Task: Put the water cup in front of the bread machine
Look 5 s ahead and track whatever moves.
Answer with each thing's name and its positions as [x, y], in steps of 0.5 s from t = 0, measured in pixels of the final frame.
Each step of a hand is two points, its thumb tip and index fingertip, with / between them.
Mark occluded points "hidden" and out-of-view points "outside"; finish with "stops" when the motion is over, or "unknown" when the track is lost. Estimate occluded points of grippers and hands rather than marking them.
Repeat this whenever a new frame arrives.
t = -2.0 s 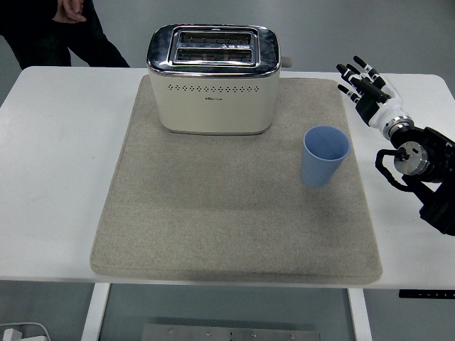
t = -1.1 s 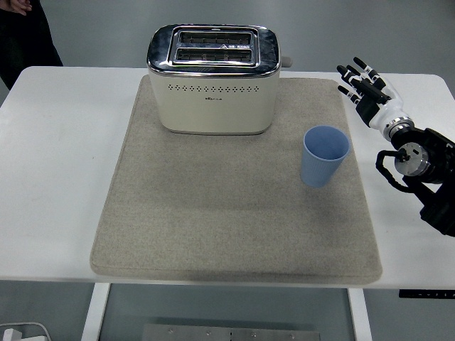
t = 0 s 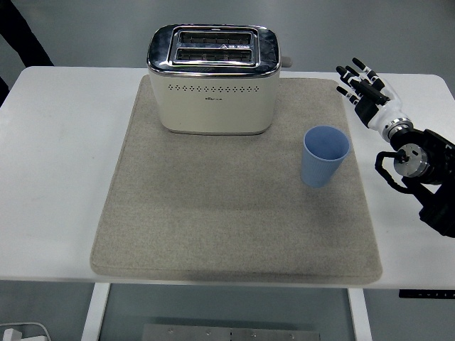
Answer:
right robot hand: [349, 81]/[353, 60] [360, 88]/[360, 52] [393, 124]/[386, 77] [392, 159]/[387, 110] [367, 172]/[373, 130] [356, 174]/[360, 132] [341, 172]/[345, 128] [328, 167]/[331, 123] [321, 178]/[326, 132] [317, 172]/[320, 126] [315, 171]/[319, 128]

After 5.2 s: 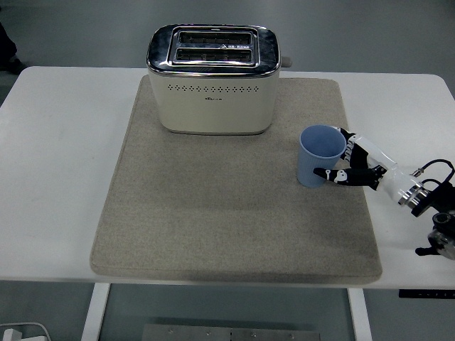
blue cup: [320, 154] [318, 151] [290, 140] [252, 140] [221, 140] [221, 138] [220, 139] [219, 140] [217, 143] [219, 142] [221, 141]
right robot hand: [314, 170]/[318, 129] [312, 166]/[317, 125] [284, 156]/[289, 113] [246, 156]/[250, 113] [216, 156]/[220, 113] [216, 152]/[219, 111] [216, 155]/[219, 112] [214, 158]/[215, 111] [211, 160]/[210, 110] [236, 157]/[234, 109] [275, 145]/[276, 100]

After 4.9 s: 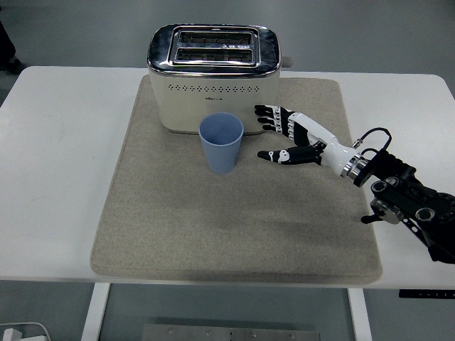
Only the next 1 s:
right robot hand: [258, 154]/[255, 107] [325, 117]/[335, 78] [359, 77]/[381, 44]

